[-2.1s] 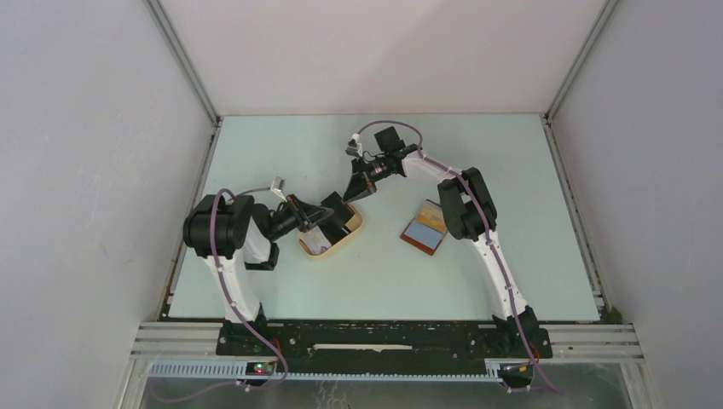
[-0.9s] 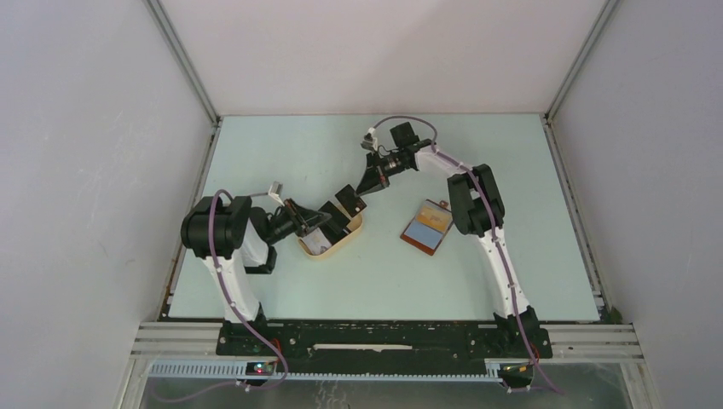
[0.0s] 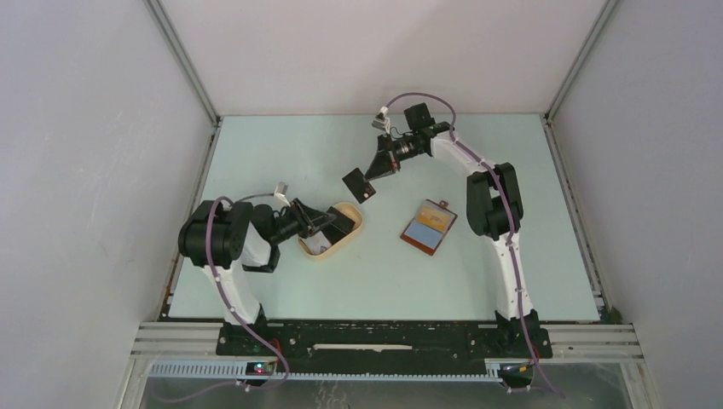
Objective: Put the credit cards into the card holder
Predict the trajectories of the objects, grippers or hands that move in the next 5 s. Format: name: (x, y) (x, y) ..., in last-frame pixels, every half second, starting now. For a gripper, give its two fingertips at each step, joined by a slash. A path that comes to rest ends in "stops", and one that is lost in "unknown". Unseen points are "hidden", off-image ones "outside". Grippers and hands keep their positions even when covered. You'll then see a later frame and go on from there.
black credit card: (359, 185) (374, 188) (415, 205) (433, 207) (433, 207) (433, 207) (432, 209) (427, 221) (422, 229) stops
brown leather card holder: (429, 227) (429, 227) (429, 227) (429, 228) (429, 228) (429, 228) (427, 229) (420, 237) (415, 243) stops
robot's left gripper: (333, 218)/(335, 215) (315, 214)/(322, 210) (347, 221)/(358, 224) (404, 232)/(416, 234) (403, 253)/(415, 249) (407, 244)/(414, 238) (411, 238)/(411, 238) (394, 250)/(394, 250) (378, 262)/(382, 261) (404, 246)/(405, 246) (404, 254)/(405, 254)
robot's right gripper: (365, 179)/(365, 179) (379, 181)/(379, 181) (422, 202)/(422, 202) (439, 201)/(439, 201) (438, 201)/(438, 201) (437, 201)/(437, 201) (437, 201)/(437, 201) (431, 216)/(431, 216) (425, 224)/(425, 224) stops

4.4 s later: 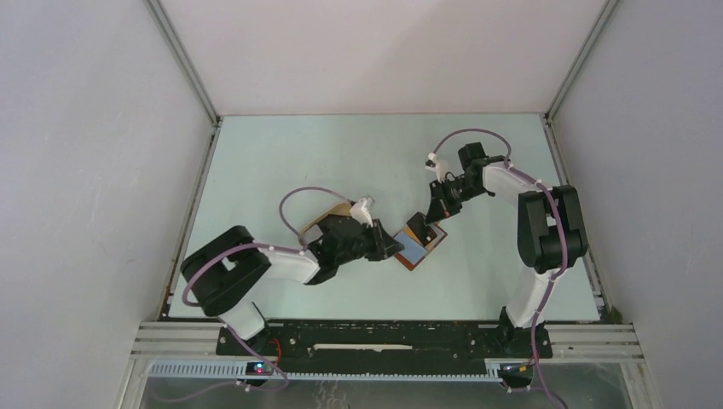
black credit card: (421, 228) (420, 232) (420, 236) (419, 237) (419, 237) (418, 238) (416, 240) (413, 242) (411, 244) (407, 250) (407, 253)
robot's left gripper: (400, 247)/(403, 247) (404, 254)/(405, 254) (404, 255)/(404, 255) (404, 255)/(404, 255) (403, 255)/(403, 255) (403, 256)/(403, 256) (403, 256)/(403, 256) (393, 261)/(396, 261) stops
robot's right gripper: (425, 223)/(425, 223) (424, 228)/(424, 228) (423, 231)/(423, 231) (423, 229)/(423, 229) (424, 229)/(424, 229) (422, 232)/(422, 232) (418, 234)/(418, 234) (416, 237)/(416, 237) (415, 237)/(415, 237) (410, 244)/(410, 244) (410, 243)/(412, 242)

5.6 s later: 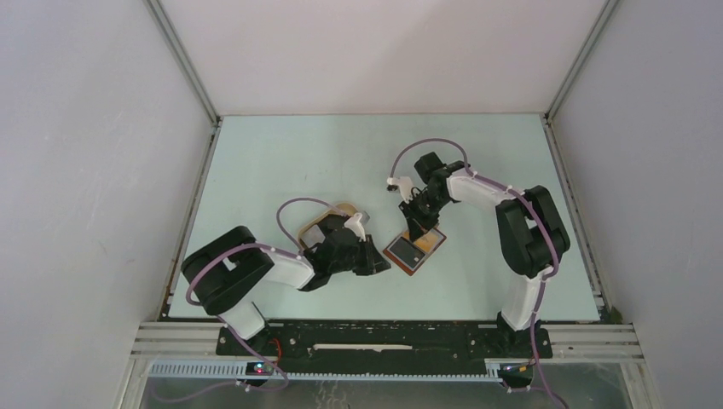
robot's left gripper: (389, 265)/(389, 265) (387, 266)/(388, 266) (372, 239)/(374, 240) (341, 223)/(363, 233) (366, 264)/(382, 264) (377, 271)/(393, 266) (386, 268)/(400, 261) (391, 260)/(405, 252) (391, 255)/(400, 250) (392, 251)/(393, 250) (390, 248)/(390, 248)
robot's right gripper: (412, 240)/(412, 240) (412, 243)/(412, 243) (421, 213)/(427, 196) (415, 239)/(420, 217) (422, 234)/(428, 223) (430, 236)/(438, 228) (432, 236)/(438, 231) (432, 236)/(437, 232) (431, 236)/(436, 232) (429, 232)/(435, 225) (436, 226)/(439, 222)

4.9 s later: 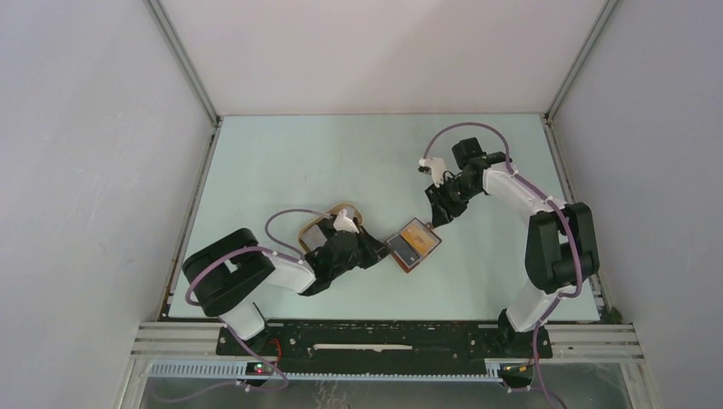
robot's left gripper: (391, 248)/(391, 248) (384, 254)/(384, 254) (388, 255)/(394, 252) (398, 242)/(407, 238) (404, 238)/(412, 235) (403, 237)/(411, 234) (402, 239)/(410, 237) stops
robot's right gripper: (434, 225)/(439, 220) (431, 239)/(432, 238) (429, 243)/(430, 242) (430, 243)/(431, 242) (430, 232)/(436, 226) (421, 233)/(427, 218) (431, 227)/(425, 207) (423, 237)/(415, 221) (421, 237)/(417, 228) (423, 234)/(421, 231) (424, 234)/(423, 230)

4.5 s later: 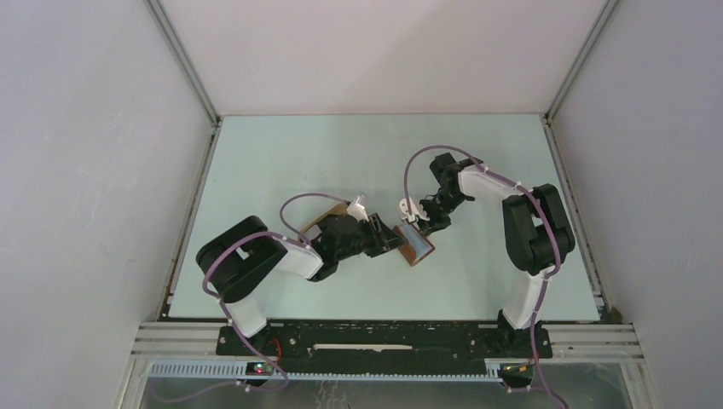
robot's right gripper: (423, 234)/(421, 231) (425, 234)/(423, 230) (427, 233)/(424, 226) (432, 227)/(429, 219) (431, 222)/(430, 213) (430, 218)/(432, 210) (425, 222)/(429, 214) (424, 229)/(430, 224) stops

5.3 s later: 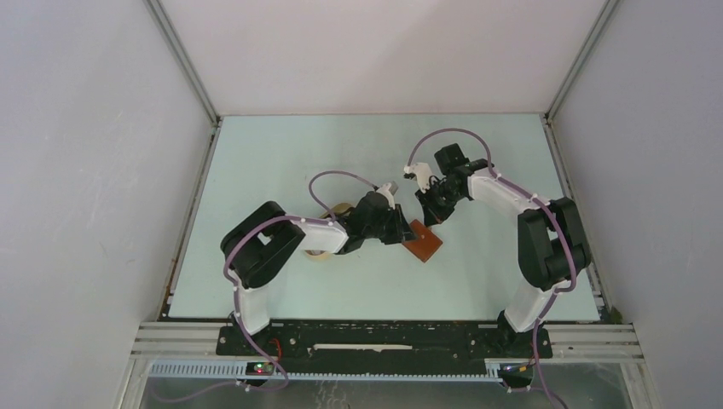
robot's left gripper: (414, 237)/(416, 237) (416, 236)/(417, 236) (415, 237)/(416, 237) (415, 237)/(416, 237) (415, 237)/(416, 237) (415, 237)/(415, 236) (414, 237)/(414, 237) (414, 238)/(414, 238) (409, 241)/(409, 241) (399, 243)/(406, 241) (404, 258)/(412, 256)
robot's right gripper: (426, 224)/(426, 224) (424, 229)/(424, 229) (422, 233)/(423, 231) (423, 234)/(425, 232) (423, 233)/(423, 233) (423, 233)/(423, 233) (422, 233)/(422, 233) (421, 235)/(421, 235) (418, 241)/(418, 241) (423, 237)/(423, 237) (421, 236)/(421, 236)

